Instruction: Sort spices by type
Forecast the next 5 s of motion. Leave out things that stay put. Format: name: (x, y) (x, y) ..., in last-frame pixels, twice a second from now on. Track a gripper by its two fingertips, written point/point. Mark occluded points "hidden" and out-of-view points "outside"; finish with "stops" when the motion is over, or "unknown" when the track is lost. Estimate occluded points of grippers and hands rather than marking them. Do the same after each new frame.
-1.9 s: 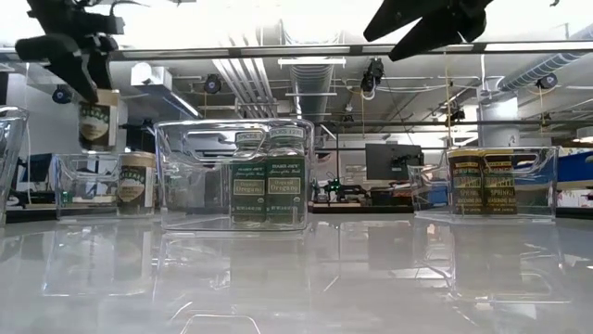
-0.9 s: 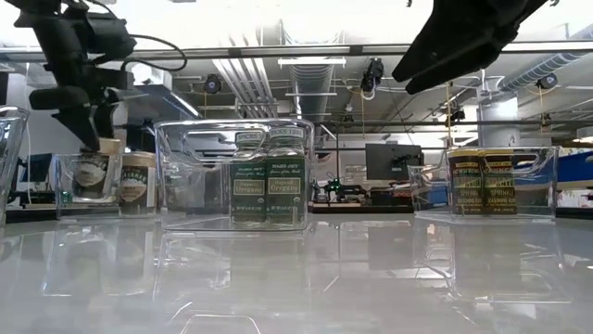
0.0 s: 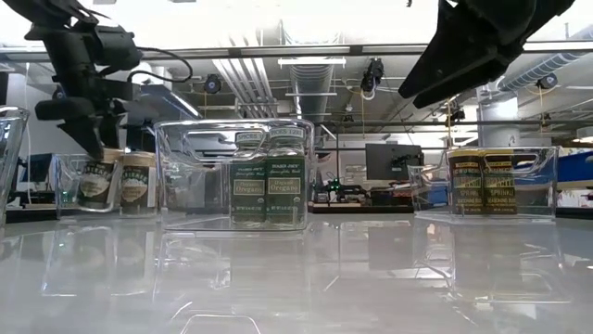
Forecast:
robot's left gripper: (115, 154)/(102, 159) (114, 157)/(101, 161) (115, 157)/(101, 161) (116, 157)/(104, 161) (118, 159)/(103, 164) (118, 158)/(103, 164) (118, 157)/(104, 164) (118, 155)/(106, 162) (118, 137)/(108, 143) (137, 47)/(132, 24) (92, 74)/(76, 39)
robot's right gripper: (401, 96)/(415, 104) (401, 96)/(414, 104) (401, 96)/(414, 104) (401, 96)/(414, 104) (400, 95)/(414, 104) (400, 95)/(414, 104) (400, 95)/(414, 104) (400, 95)/(415, 105) (400, 94)/(414, 104) (343, 47)/(366, 66) (330, 30)/(354, 54)

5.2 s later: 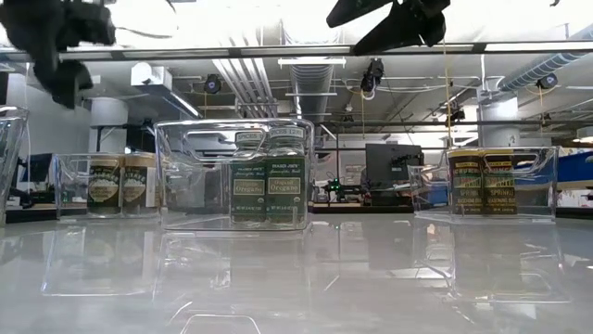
spice jar with light green label: hidden hidden hidden hidden hidden (5, 187) (6, 142) (8, 85) (9, 39) hidden hidden
robot's left gripper: (70, 106)/(50, 74) (51, 142)/(16, 130) (38, 141)/outside (15, 144)/outside (4, 155)/outside (12, 164)/outside (15, 163)/outside (61, 74)/(37, 57) outside outside outside
robot's right gripper: (329, 28)/(353, 52) (327, 32)/(352, 55) (330, 39)/(355, 59) (333, 44)/(357, 66) (336, 47)/(360, 69) (336, 47)/(360, 70) (336, 46)/(359, 71) (336, 47)/(360, 71) (339, 47)/(361, 71) (342, 53)/(359, 69) (347, 43)/(360, 60)

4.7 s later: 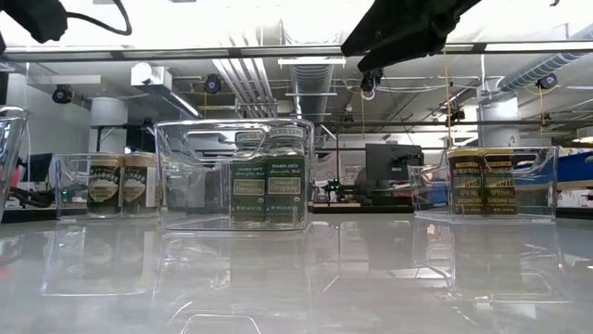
robot's right gripper: (343, 55)/(359, 68) outside/(359, 29) (359, 14)/(359, 51) outside/(362, 13) outside/(382, 1) outside outside outside outside stops

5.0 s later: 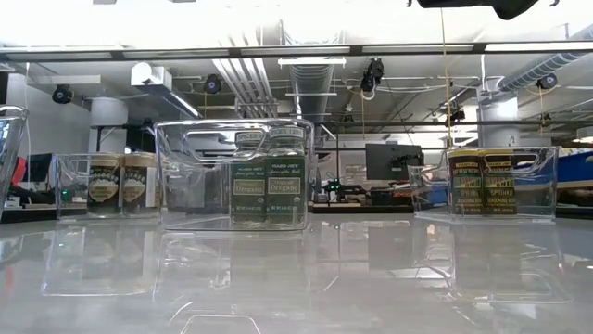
oregano jar with black lid and blue tape: hidden hidden hidden hidden hidden hidden hidden (591, 172) hidden (514, 155) (343, 141)
robot's left gripper: outside outside outside outside outside (184, 21)/(206, 26) (182, 35)/(204, 40) (182, 36)/(204, 40) (175, 50)/(192, 59) (112, 96)/(80, 117) (19, 94)/outside
robot's right gripper: outside outside (562, 10)/(508, 29) outside/(577, 78) outside outside outside outside outside (555, 115)/(558, 127) (338, 66)/(334, 92)

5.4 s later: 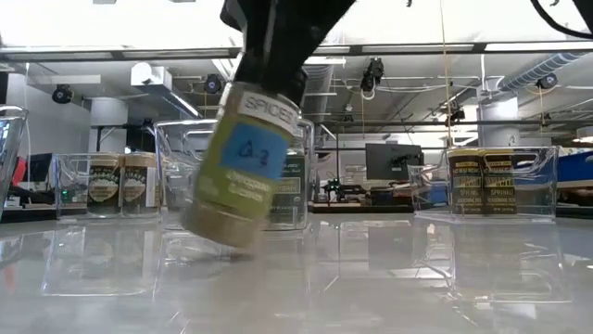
oregano jar with black lid and blue tape: (246, 158) (266, 146) (267, 156) (266, 164) (260, 165) (260, 165) (260, 165) (260, 165) (259, 165) (244, 82) hidden
robot's left gripper: outside (35, 43)/outside (79, 17)/outside (87, 9)/outside outside outside (268, 48)/(292, 8) (269, 106)/(300, 85) (262, 121)/(290, 106) (255, 62)/(263, 36) outside
robot's right gripper: (275, 93)/(255, 104) (293, 91)/(269, 100) (298, 104)/(269, 111) (274, 91)/(246, 102) (314, 35)/(277, 60) (373, 9)/(347, 30) (455, 19)/(407, 39) outside/(429, 21) outside/(432, 20) outside/(433, 21) outside/(392, 4)

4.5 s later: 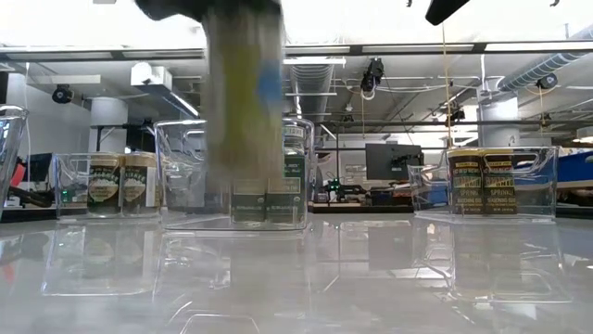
robot's left gripper: (255, 62)/(263, 36) outside outside outside outside outside outside outside outside outside outside
robot's right gripper: outside/(433, 21) outside/(392, 4) outside outside outside outside/(363, 17) stops

